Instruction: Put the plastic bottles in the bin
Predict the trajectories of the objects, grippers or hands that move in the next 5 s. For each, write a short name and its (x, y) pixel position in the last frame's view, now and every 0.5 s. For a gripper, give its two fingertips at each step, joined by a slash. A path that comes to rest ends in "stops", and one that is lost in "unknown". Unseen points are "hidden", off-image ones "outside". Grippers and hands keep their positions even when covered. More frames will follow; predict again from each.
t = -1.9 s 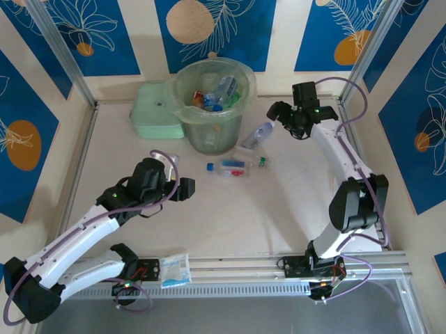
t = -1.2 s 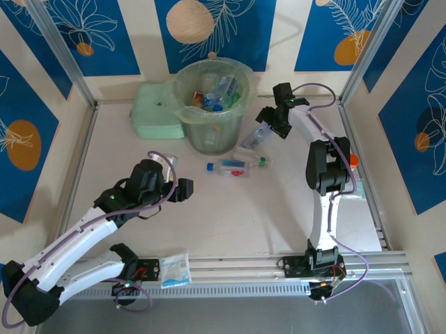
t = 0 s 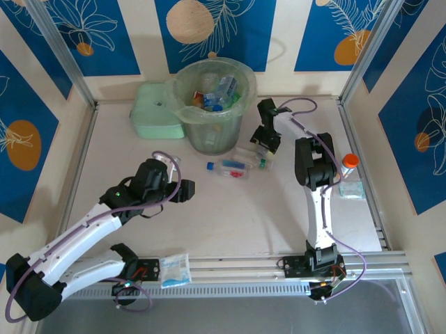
bluish bottle with white cap: (264, 139) (266, 141) (268, 144) (269, 145) (269, 146) (270, 150) (259, 160) (229, 175) (222, 115) (209, 60) (204, 76)
clear bottle with blue cap: (229, 169) (224, 175) (221, 177) stops
clear bottle with green neck band: (252, 159) (243, 176) (237, 184) stops
robot's left gripper: (174, 182)/(192, 185) (177, 181)/(194, 184) (179, 182)/(196, 186) (178, 183)/(196, 186) (178, 179)/(196, 183) (179, 174)/(197, 177) (188, 152)/(207, 155) (203, 151)/(221, 153) (174, 150)/(193, 150) (163, 174)/(183, 173) (167, 177)/(186, 176)
robot's right gripper: (257, 145)/(269, 151) (256, 166)/(268, 171) (255, 174)/(269, 178) (257, 149)/(274, 155) (261, 151)/(275, 156) (264, 158)/(275, 161) (255, 178)/(266, 177) (230, 194)/(240, 189) (219, 144)/(230, 141) (202, 79)/(214, 79) (201, 91)/(214, 89)

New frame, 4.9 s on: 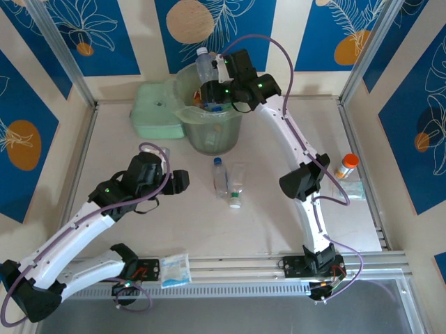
bluish bottle with white cap: (207, 74) (194, 83) (194, 82) stops
clear bottle with blue cap: (220, 177) (220, 177) (220, 177) (220, 177) (220, 177) (221, 177) (225, 168) (232, 128) (218, 118) (204, 107) (196, 102)
robot's left gripper: (166, 177)/(185, 176) (167, 177)/(186, 177) (173, 176)/(191, 176) (199, 185)/(218, 188) (212, 180)/(229, 182) (206, 186)/(222, 189) (212, 189)/(224, 192) (212, 121)/(227, 125) (204, 88)/(218, 90) (191, 81)/(210, 83) (184, 86)/(203, 88)
robot's right gripper: (204, 94)/(216, 93) (192, 89)/(212, 85) (213, 92)/(227, 89) (256, 135)/(271, 134) (270, 170)/(285, 172) (270, 170)/(285, 172) (271, 169)/(286, 172) (275, 167)/(290, 170) (276, 173)/(290, 176) (277, 175)/(291, 179) (263, 179)/(284, 183)

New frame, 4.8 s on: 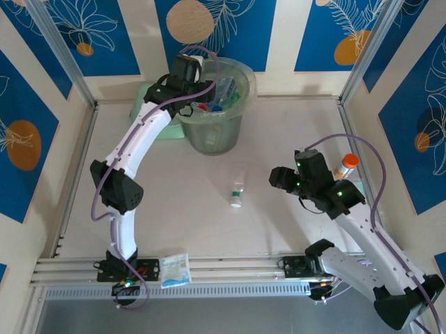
clear bottle with green neck band: (238, 184) (238, 184) (239, 184) (241, 182) (247, 176) (253, 170) (244, 149) (231, 124) (219, 99) (213, 94) (209, 95)
robot's left gripper: (190, 86)/(210, 88) (162, 114)/(182, 116) (162, 173)/(180, 174) (171, 178)/(187, 177) (190, 181)/(206, 183) (233, 189)/(245, 196) (243, 190)/(252, 196) (244, 190)/(251, 193) (227, 152)/(235, 154) (207, 89)/(216, 86) (209, 102)/(222, 94)
robot's right gripper: (275, 176)/(291, 180) (252, 183)/(273, 186) (234, 179)/(254, 182) (237, 181)/(251, 183) (245, 173)/(258, 176) (249, 164)/(260, 168) (247, 163)/(258, 167) (246, 161)/(259, 166) (273, 147)/(291, 156) (276, 160)/(295, 169) (277, 164)/(295, 173)

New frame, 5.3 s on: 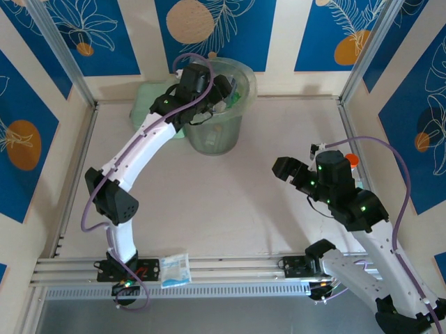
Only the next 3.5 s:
robot's left gripper: (208, 98)/(225, 86) (197, 67)/(207, 60) (195, 84)/(205, 78) (173, 77)/(191, 71) (125, 162)/(153, 162) (118, 171)/(143, 169) (110, 166)/(135, 159) (127, 162)/(151, 161)
robot's right gripper: (277, 163)/(296, 173) (277, 165)/(296, 174) (277, 165)/(295, 174) (281, 159)/(302, 168) (284, 179)/(310, 183) (299, 168)/(324, 173) (284, 160)/(306, 160) (284, 155)/(306, 156)

